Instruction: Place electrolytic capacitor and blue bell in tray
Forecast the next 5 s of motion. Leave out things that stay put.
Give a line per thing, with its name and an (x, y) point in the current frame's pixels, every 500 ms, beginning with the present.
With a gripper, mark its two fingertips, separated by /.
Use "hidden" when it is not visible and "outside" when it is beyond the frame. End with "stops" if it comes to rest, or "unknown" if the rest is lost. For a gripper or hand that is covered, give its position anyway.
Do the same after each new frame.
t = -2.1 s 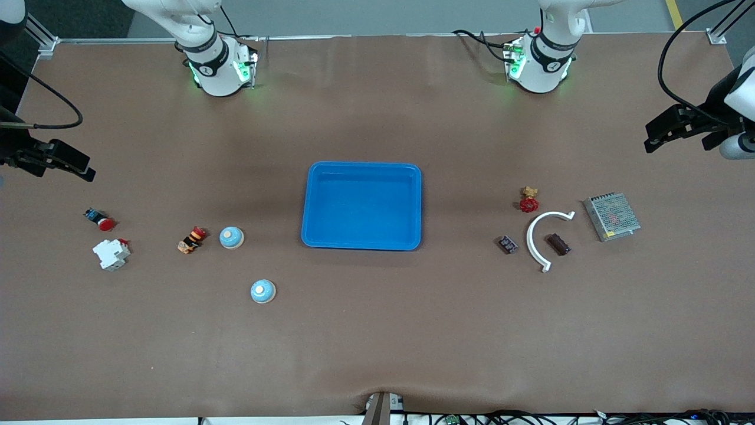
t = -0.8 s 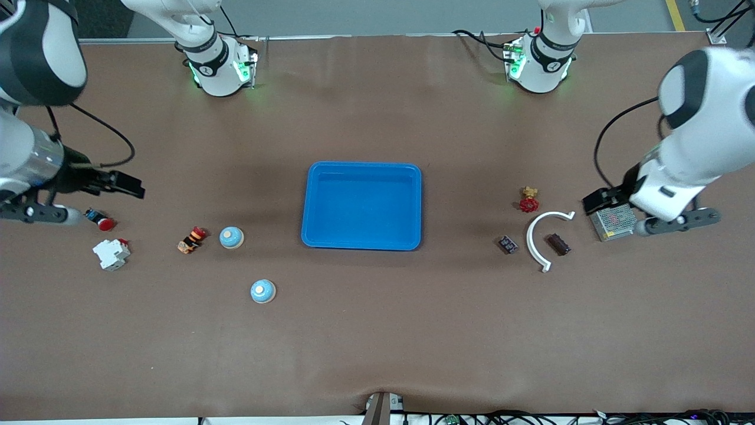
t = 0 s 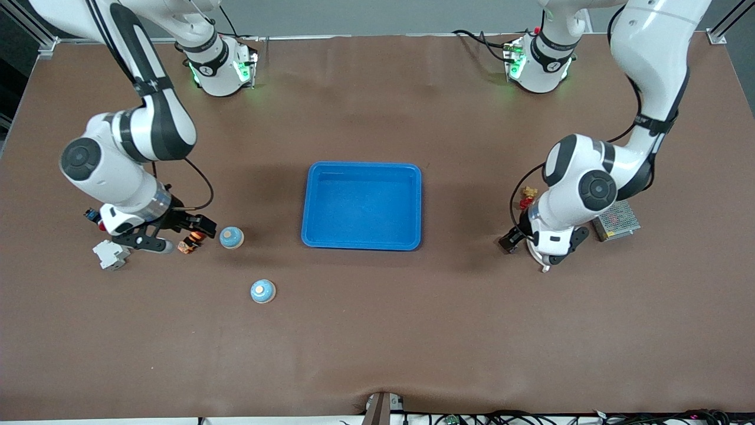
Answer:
light blue bell: (231, 237) (231, 237) (231, 237) (231, 237) (231, 237) (233, 237) (266, 220) (299, 203) (321, 191) (333, 191) (333, 191)
black electrolytic capacitor: (507, 244) (507, 244) (507, 244) hidden hidden hidden hidden (391, 198) stops
robot's left gripper: (504, 242)/(523, 225) (504, 248)/(518, 234) (508, 250)/(515, 242) (473, 238)/(481, 229) (418, 212)/(423, 202) (394, 198)/(398, 188) (393, 202)/(398, 188) (408, 220)/(420, 191) (484, 250)/(500, 220) (554, 260)/(569, 238) (563, 259)/(577, 240)
robot's right gripper: (180, 230)/(211, 235) (199, 235)/(228, 240) (211, 234)/(239, 239) (215, 232)/(243, 237) (218, 236)/(241, 240) (221, 237)/(239, 241) (247, 223)/(267, 229) (290, 198)/(309, 206) (312, 185)/(330, 193) (324, 187)/(341, 194) (324, 188)/(341, 196)

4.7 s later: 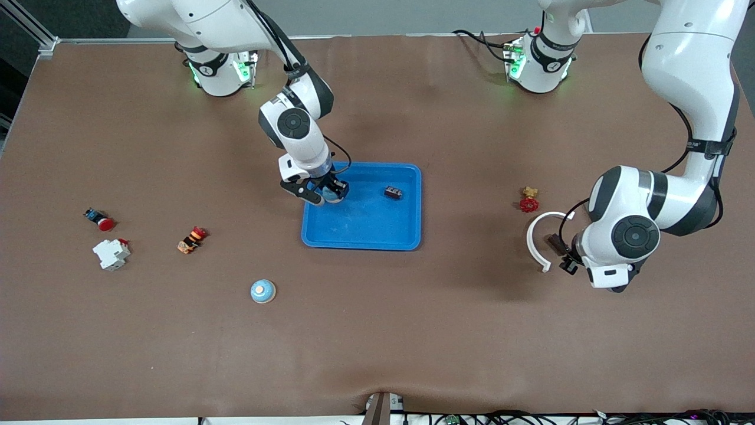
light blue bell: (263, 290) (263, 290) (263, 290) (263, 290) (263, 290) (263, 290) (263, 290) (262, 291) (259, 292) (270, 281) (290, 256)
robot's left gripper: (567, 260)/(581, 240) (562, 258)/(575, 239) (555, 255)/(567, 237) (557, 250)/(563, 243) (568, 256)/(574, 248) (545, 252)/(550, 243) (513, 246)/(518, 237) (487, 244)/(491, 234) (465, 240)/(469, 231) (444, 233)/(449, 224) (421, 226)/(426, 217)
robot's right gripper: (324, 188)/(341, 196) (321, 186)/(344, 197) (314, 190)/(341, 203) (276, 233)/(305, 242) (265, 263)/(295, 270) (251, 278)/(280, 284) (251, 284)/(281, 290) (245, 289)/(275, 293) (248, 293)/(268, 295) (257, 283)/(277, 287) (280, 256)/(300, 262)

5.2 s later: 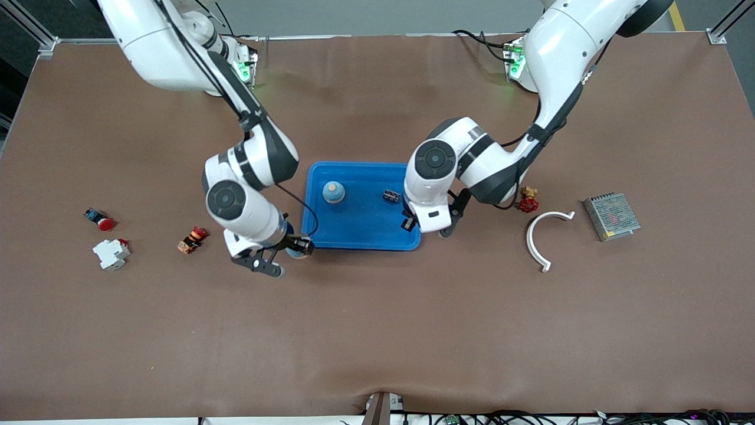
light blue bell: (297, 247) (322, 218) stops
robot's left gripper: (412, 221)/(417, 212) (393, 216)/(397, 208) (392, 218)/(396, 209) (399, 230)/(404, 220) (392, 249)/(405, 222) (412, 260)/(431, 234) (470, 262)/(499, 238) (577, 260)/(611, 238) (642, 225)/(684, 207) (659, 203)/(707, 188) (661, 167)/(714, 155)
robot's right gripper: (288, 245)/(307, 251) (312, 215)/(330, 222) (317, 213)/(336, 219) (317, 214)/(335, 220) (319, 215)/(336, 221) (315, 215)/(339, 224) (312, 214)/(338, 223) (297, 220)/(326, 231) (242, 253)/(273, 260) (184, 268)/(216, 270) (134, 252)/(171, 254)

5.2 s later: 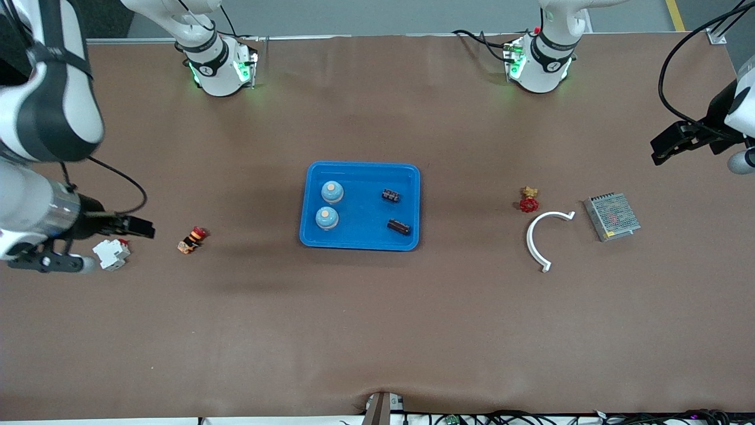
robot's left gripper: (657, 161)/(710, 151) (655, 151)/(708, 143) (647, 149)/(699, 144) (649, 147)/(702, 143) (641, 146)/(693, 143) (638, 146)/(689, 143) (640, 145)/(692, 142) (641, 144)/(693, 141) (640, 144)/(692, 141) (635, 148)/(686, 146) (630, 146)/(681, 144)
robot's right gripper: (113, 232)/(153, 235) (79, 206)/(123, 208) (57, 175)/(103, 178) (52, 142)/(100, 145) (50, 146)/(97, 150) (33, 162)/(78, 166) (29, 165)/(77, 168) (30, 165)/(79, 168) (34, 166)/(82, 169) (49, 177)/(95, 181) (49, 177)/(94, 181)

